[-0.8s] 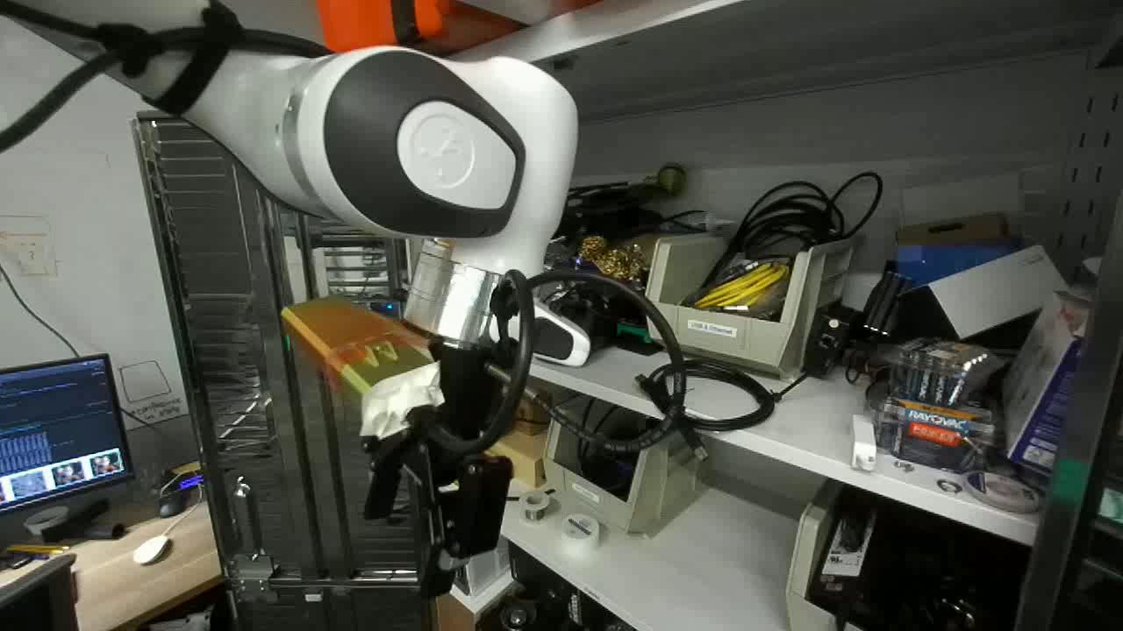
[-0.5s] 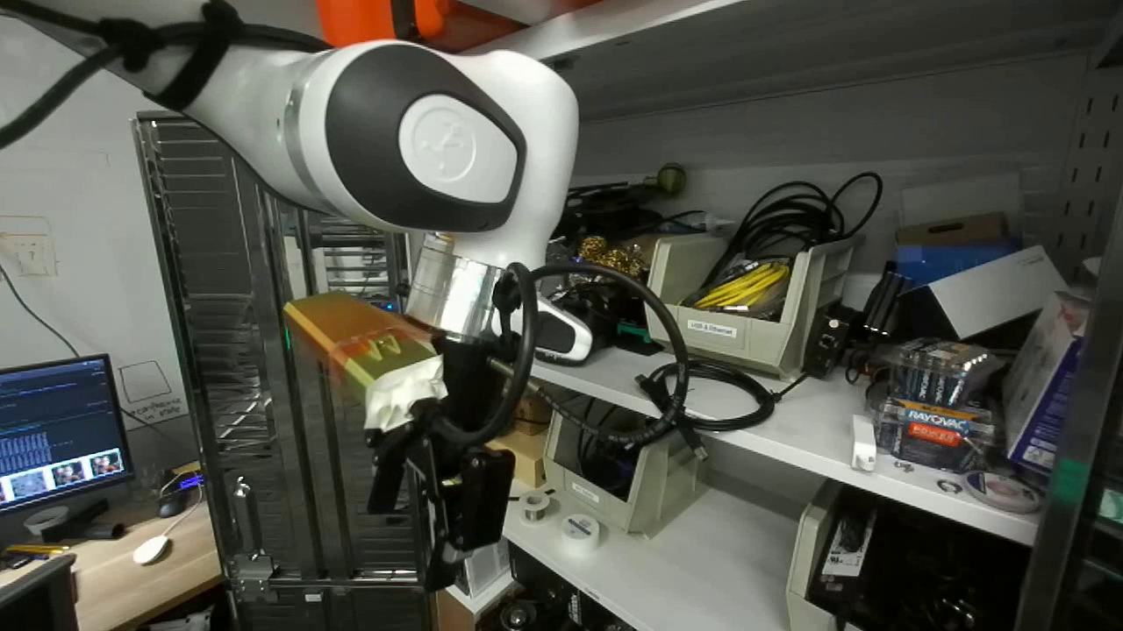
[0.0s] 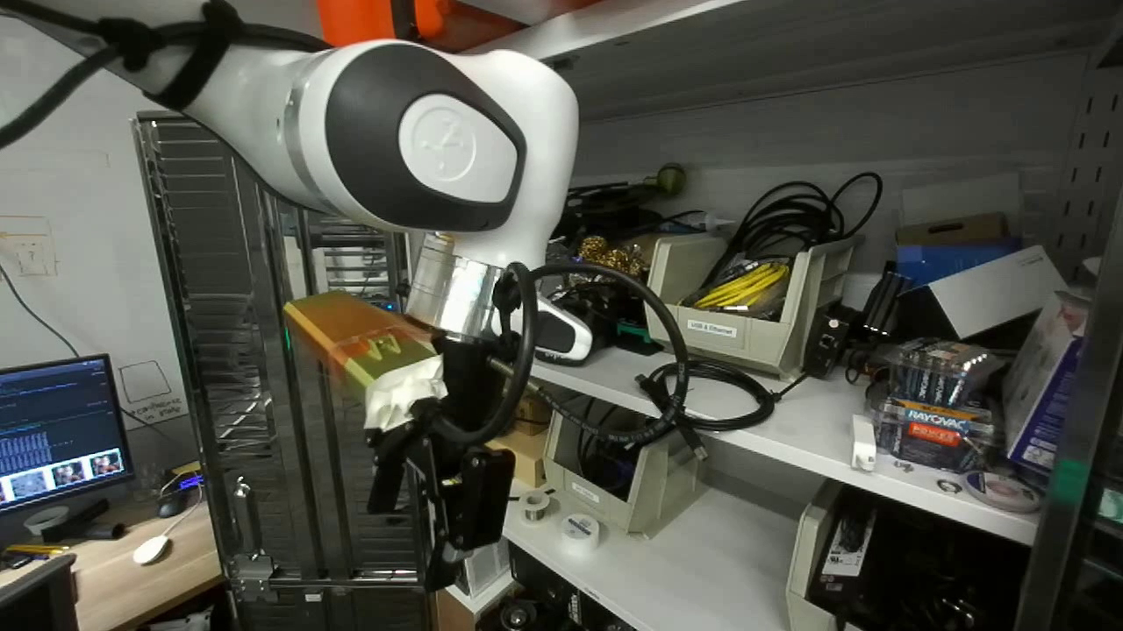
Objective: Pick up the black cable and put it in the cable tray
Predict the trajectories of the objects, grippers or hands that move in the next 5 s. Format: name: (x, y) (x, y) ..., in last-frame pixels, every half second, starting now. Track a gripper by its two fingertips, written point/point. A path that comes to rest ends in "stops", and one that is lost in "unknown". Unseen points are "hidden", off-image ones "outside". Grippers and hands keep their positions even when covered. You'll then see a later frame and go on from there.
coiled black cable: (711, 396) (711, 396) (711, 396) (711, 396) (711, 396) (709, 397) (703, 398) (696, 398) (674, 392) (675, 353) (694, 301)
gripper: (440, 581)/(384, 513) (465, 574)/(408, 509) (593, 486)/(509, 459) (668, 406)/(586, 405) (685, 389)/(614, 400) (673, 400)/(632, 410) (665, 402)/(652, 405) (660, 403)/(646, 407) (617, 407)/(601, 411) (622, 358)/(607, 363) (640, 306)/(625, 310)

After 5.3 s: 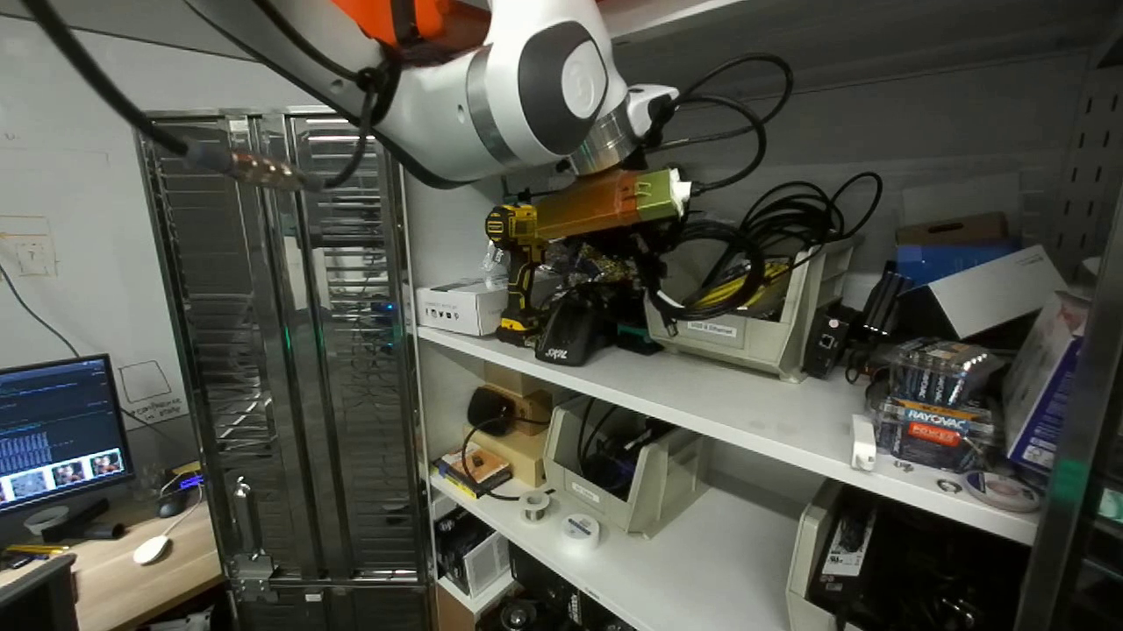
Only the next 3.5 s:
coiled black cable: (705, 272) (720, 255) (740, 252) (751, 252) (753, 259) stops
gripper: (662, 274)/(649, 276) (678, 253)/(666, 253) (703, 242)/(691, 243) (722, 245)/(709, 247) (744, 236)/(701, 246) (717, 264)/(660, 274) (671, 316)/(609, 323) (615, 358)/(533, 359)

